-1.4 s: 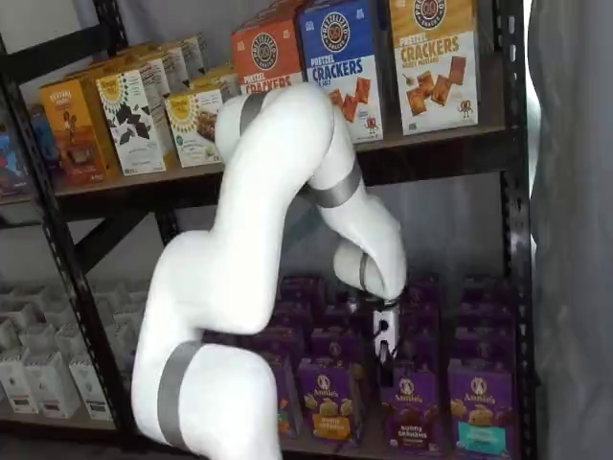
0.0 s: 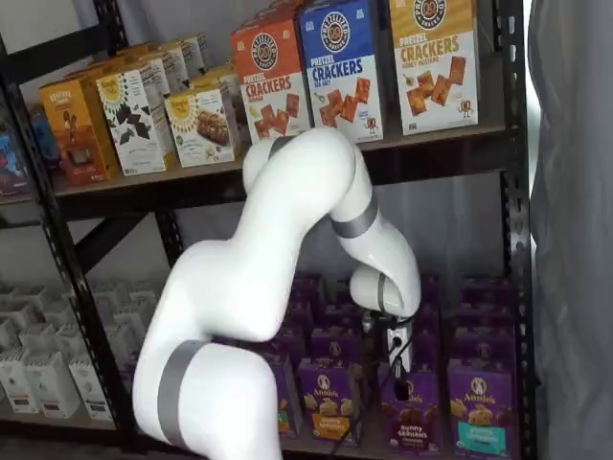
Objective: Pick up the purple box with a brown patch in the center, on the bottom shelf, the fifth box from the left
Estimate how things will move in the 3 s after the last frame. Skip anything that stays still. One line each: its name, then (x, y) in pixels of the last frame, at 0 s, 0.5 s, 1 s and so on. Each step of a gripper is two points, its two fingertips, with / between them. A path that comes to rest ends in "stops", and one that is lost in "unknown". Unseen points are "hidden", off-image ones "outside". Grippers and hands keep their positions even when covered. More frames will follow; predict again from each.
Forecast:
gripper: (402, 395)/(405, 363) (401, 396)/(404, 367) (401, 397)/(403, 374) (401, 395)/(402, 379) (401, 393)/(402, 379) (401, 392)/(402, 381) (393, 395)/(394, 384)

